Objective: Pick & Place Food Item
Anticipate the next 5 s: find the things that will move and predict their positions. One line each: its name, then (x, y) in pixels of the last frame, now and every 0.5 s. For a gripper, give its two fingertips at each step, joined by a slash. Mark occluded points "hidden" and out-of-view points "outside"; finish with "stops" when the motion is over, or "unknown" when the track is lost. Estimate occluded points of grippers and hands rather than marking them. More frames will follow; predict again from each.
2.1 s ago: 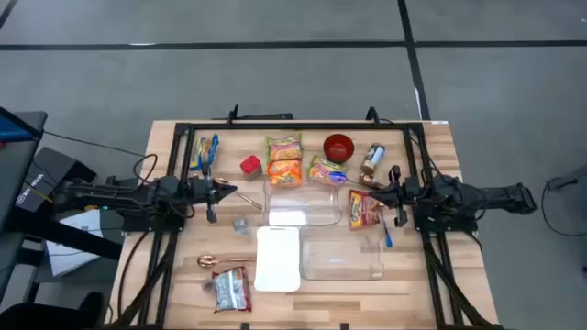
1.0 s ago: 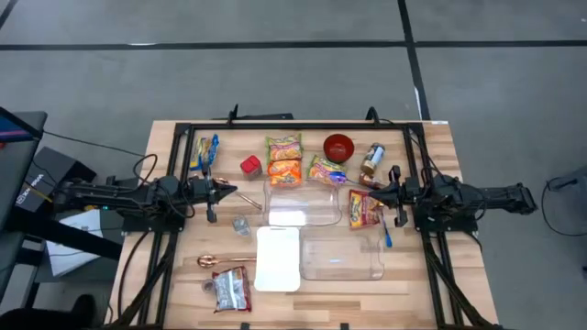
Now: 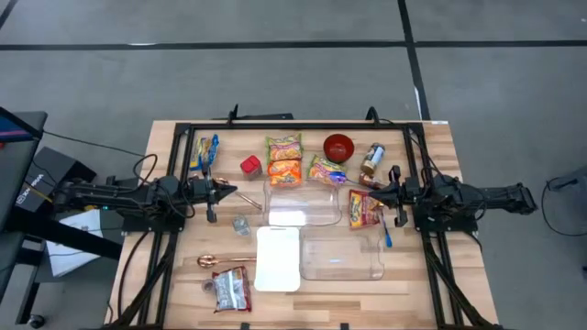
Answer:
robot's left gripper: (238, 188)/(238, 188) (238, 188)/(238, 188) (236, 186)/(236, 186) (226, 179)/(226, 179) (220, 161)/(221, 165) (213, 142)/(223, 157) (242, 140)/(251, 161) (247, 193)/(246, 213) (241, 210)/(243, 229) (239, 214)/(243, 231) (240, 217)/(242, 228)
robot's right gripper: (368, 194)/(368, 194) (368, 194)/(368, 194) (381, 174)/(381, 174) (408, 158)/(408, 158) (398, 159)/(398, 159) (404, 153)/(405, 149) (401, 152)/(407, 136) (401, 157)/(405, 140) (407, 156)/(411, 137) stops

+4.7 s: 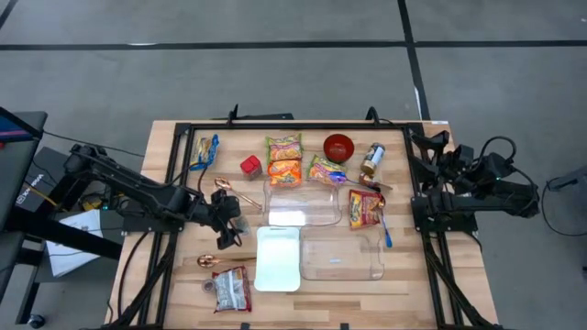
clear spice jar with white cap: (241, 225) (241, 225) (252, 209) (263, 192) (275, 181) (282, 177) (282, 177) (283, 179) (281, 172) stops
robot's left gripper: (240, 214)/(243, 231) (239, 220)/(241, 230) (227, 207)/(227, 218) (238, 176)/(238, 188) (260, 172)/(259, 184) (268, 170)/(266, 181) (268, 171)/(266, 182) (268, 169)/(267, 180) (266, 163)/(265, 174) stops
robot's right gripper: (407, 155)/(411, 137) (406, 156)/(410, 137) (406, 157)/(410, 138) (385, 162)/(393, 142) (346, 172)/(353, 150) (313, 183)/(321, 163) (298, 183)/(304, 164) (303, 181)/(309, 161) (305, 187)/(311, 167) (304, 192)/(309, 170) (292, 193)/(295, 172)

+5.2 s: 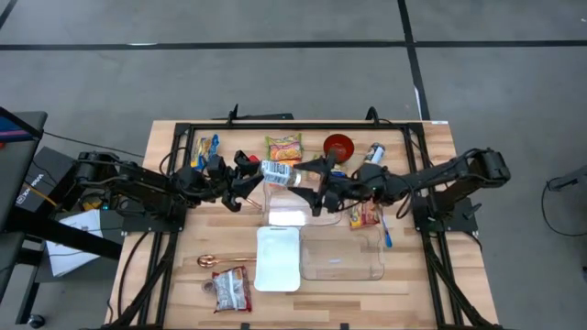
clear spice jar with white cap: (280, 173) (280, 173) (280, 173) (287, 168) (302, 159) (308, 161) (308, 171) (313, 178) (318, 185) hidden hidden
robot's left gripper: (266, 164)/(264, 175) (266, 164)/(264, 175) (266, 165)/(264, 176) (267, 164)/(265, 177) (258, 148)/(262, 164) (247, 162)/(250, 179) stops
robot's right gripper: (288, 188)/(292, 168) (288, 186)/(292, 166) (289, 183)/(293, 167) (290, 180)/(293, 168) (306, 171)/(310, 159) (320, 166)/(322, 152) (320, 181)/(319, 167) (323, 197)/(323, 185) (323, 196)/(324, 185) stops

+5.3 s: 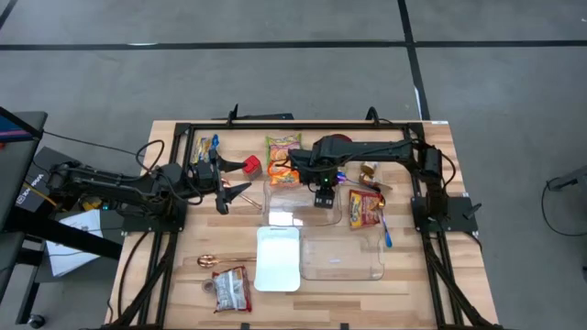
robot's left gripper: (248, 165)/(252, 183) (248, 165)/(252, 183) (248, 165)/(252, 183) (248, 165)/(252, 183) (249, 166)/(252, 184) (250, 172)/(253, 190) (255, 178)/(257, 197) (258, 175)/(259, 194) (257, 171)/(259, 190) (255, 161)/(259, 179) (255, 161)/(260, 180)
robot's right gripper: (326, 198)/(327, 187) (326, 198)/(328, 187) (326, 198)/(328, 186) (326, 196)/(328, 183) (323, 189)/(324, 175) (335, 168)/(339, 153) (342, 178)/(348, 162) (361, 169)/(369, 157) (366, 187)/(373, 175) (368, 203)/(372, 195) (364, 213)/(366, 204)

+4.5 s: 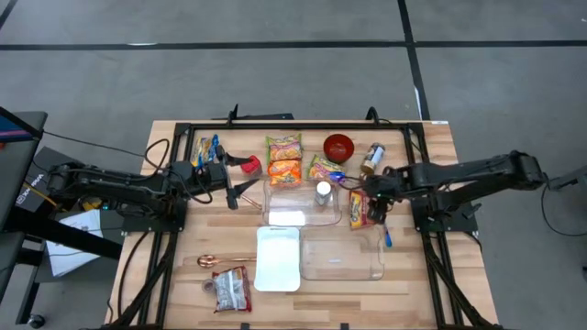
red and yellow snack packet: (365, 209) (365, 209) (365, 209) (365, 209) (365, 209) (365, 208) (364, 196) (355, 205) (343, 224) (331, 243) (324, 252)
robot's right gripper: (368, 203)/(372, 195) (364, 213)/(366, 204) (364, 214)/(366, 205) (362, 214)/(364, 206) (363, 215)/(365, 209) (365, 211)/(365, 211) (366, 196)/(366, 196) (358, 205)/(358, 205) (344, 232)/(344, 232) (331, 253)/(331, 253) (325, 254)/(325, 254)

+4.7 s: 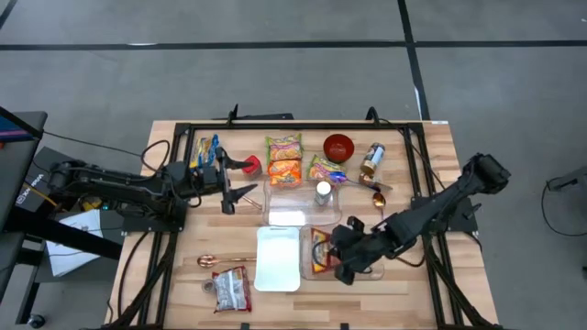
robot's right gripper: (329, 252)/(329, 252) (325, 256)/(325, 256) (322, 255)/(322, 255) (320, 257)/(321, 253) (329, 246)/(334, 232) (373, 207)/(382, 197) (388, 185)/(397, 176) (391, 174)/(400, 165) (391, 181)/(397, 171) (391, 195)/(395, 186) (392, 196)/(396, 188)

